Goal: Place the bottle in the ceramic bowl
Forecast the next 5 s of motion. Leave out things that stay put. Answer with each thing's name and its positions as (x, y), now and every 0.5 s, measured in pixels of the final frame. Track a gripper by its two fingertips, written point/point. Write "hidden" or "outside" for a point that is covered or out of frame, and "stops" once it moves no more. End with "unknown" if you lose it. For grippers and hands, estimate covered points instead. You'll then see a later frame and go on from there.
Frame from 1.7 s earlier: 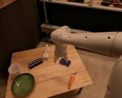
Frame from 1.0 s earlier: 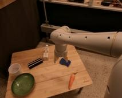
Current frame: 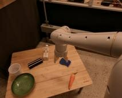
robot's right gripper: (55, 62)/(67, 60) (55, 62)/(67, 60) (53, 58)/(65, 57) (49, 47)/(60, 47) (48, 43)/(58, 43) (46, 42)/(56, 42) (43, 45)/(52, 45) (42, 47)/(50, 47) (41, 49)/(50, 49) (41, 50)/(50, 51) (40, 51)/(48, 51)

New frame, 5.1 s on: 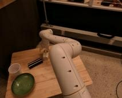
clear plastic bottle with white cap: (45, 53) (45, 53) (45, 53) (45, 47) (42, 50) (40, 53) (35, 61) (27, 75) (19, 87) (18, 86) (21, 80)
robot's right gripper: (39, 51)/(48, 51) (41, 53)/(50, 54) (45, 53)/(47, 53) (44, 48)/(45, 49) (41, 52)/(41, 52) (40, 52)/(41, 52) (35, 60)/(36, 60) (26, 74)/(27, 73) (17, 89)/(18, 88) (15, 88)/(16, 87) (20, 79)/(21, 78)

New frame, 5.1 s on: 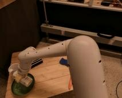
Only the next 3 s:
clear plastic bottle with white cap: (22, 79) (18, 83) (19, 83) (20, 82) (22, 81) (23, 81) (24, 81)
robot's right gripper: (20, 79)/(21, 78) (16, 83)/(17, 83) (17, 82)/(18, 82) (18, 83)/(19, 82) (19, 84)/(24, 79) (19, 86)/(26, 78) (19, 86)/(26, 78)

